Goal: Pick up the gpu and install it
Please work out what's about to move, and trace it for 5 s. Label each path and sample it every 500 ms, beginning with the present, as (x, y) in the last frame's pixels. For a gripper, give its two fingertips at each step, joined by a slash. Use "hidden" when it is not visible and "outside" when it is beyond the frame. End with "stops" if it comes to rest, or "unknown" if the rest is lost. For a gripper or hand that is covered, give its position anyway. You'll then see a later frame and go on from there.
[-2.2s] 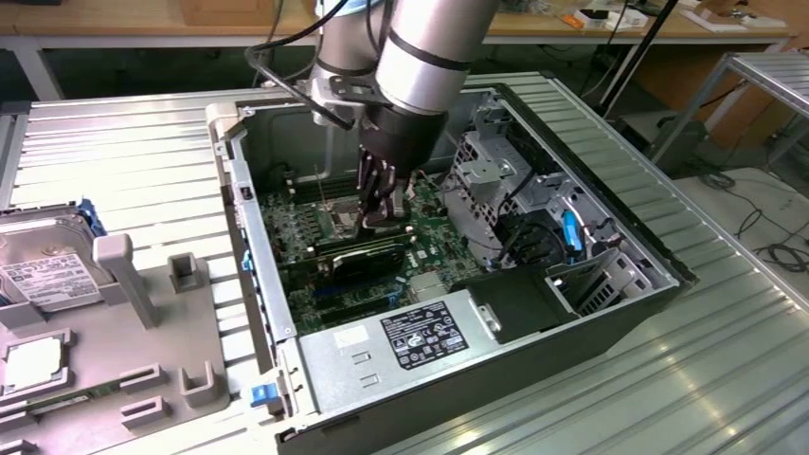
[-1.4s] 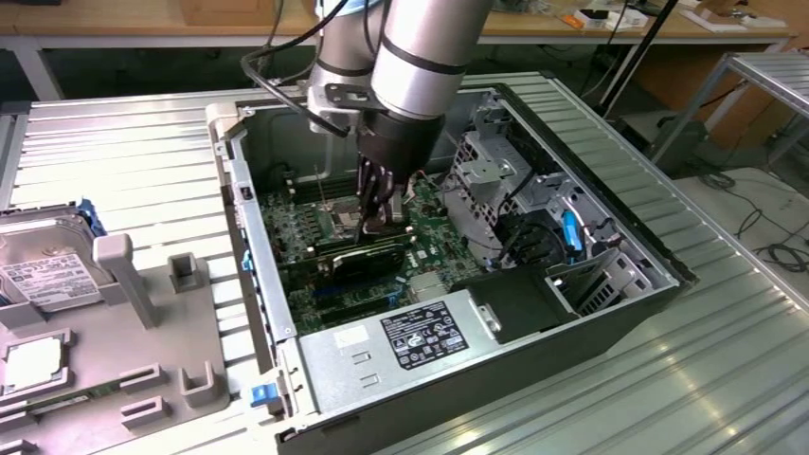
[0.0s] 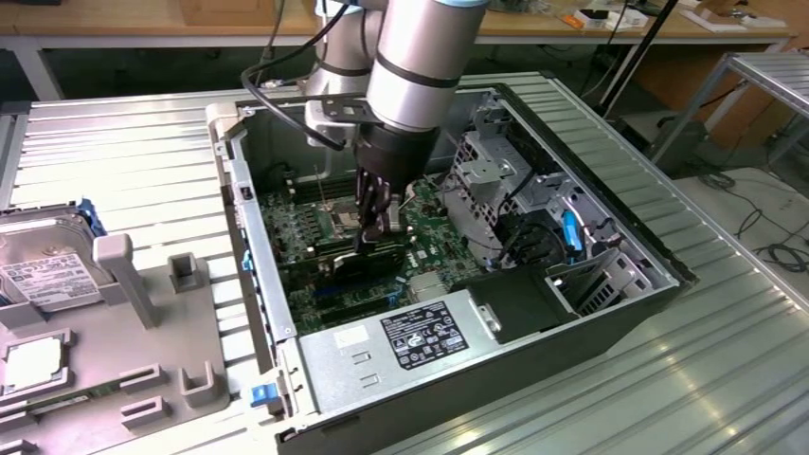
gripper: (362, 248)/(363, 248) (357, 251)/(357, 251) (357, 239)/(357, 239) (355, 242)/(356, 242) (355, 249)/(355, 249) (355, 252)/(355, 253) (353, 254)/(353, 254) (350, 252)/(350, 252) (349, 247)/(349, 248) (327, 250)/(328, 251) (310, 252)/(310, 253)

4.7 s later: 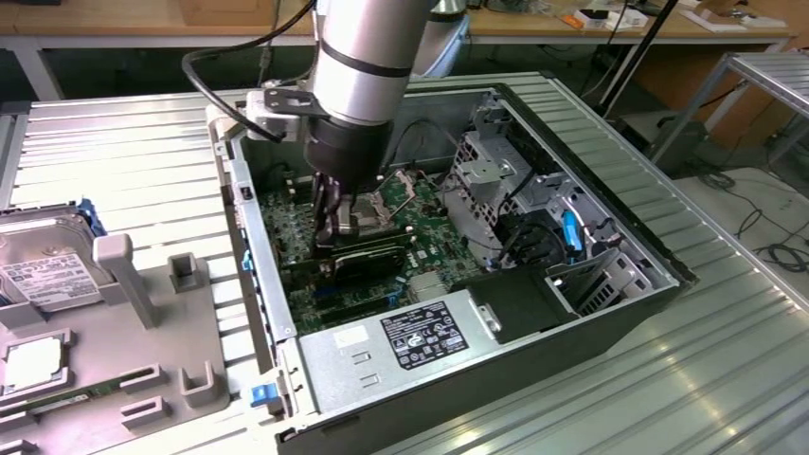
gripper: (319, 252)/(319, 252) (305, 252)/(305, 253) (284, 254)/(284, 254) (276, 255)/(276, 255) (277, 251)/(277, 252) (274, 245)/(274, 246) (274, 246)/(274, 246) (274, 247)/(274, 248) (275, 251)/(275, 252) (276, 255)/(276, 255) (283, 255)/(283, 256)

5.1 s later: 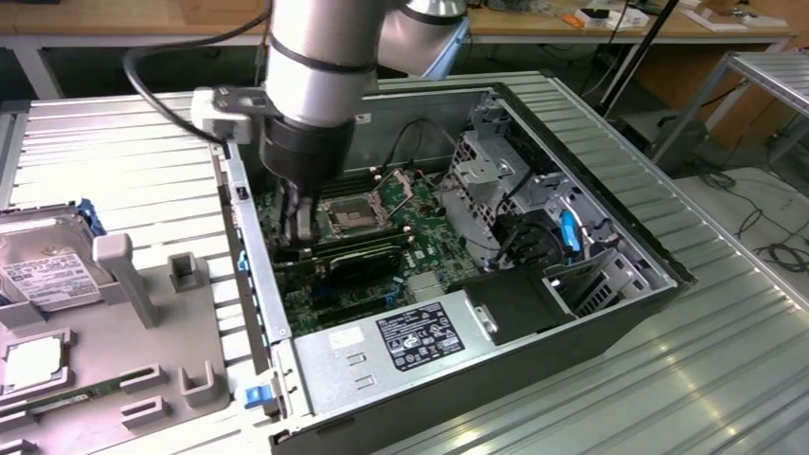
gripper: (286, 255)/(286, 256) (292, 254)/(292, 254) (305, 251)/(305, 252) (321, 250)/(321, 250) (332, 249)/(332, 250) (341, 249)/(341, 249) (353, 247)/(353, 248) stops

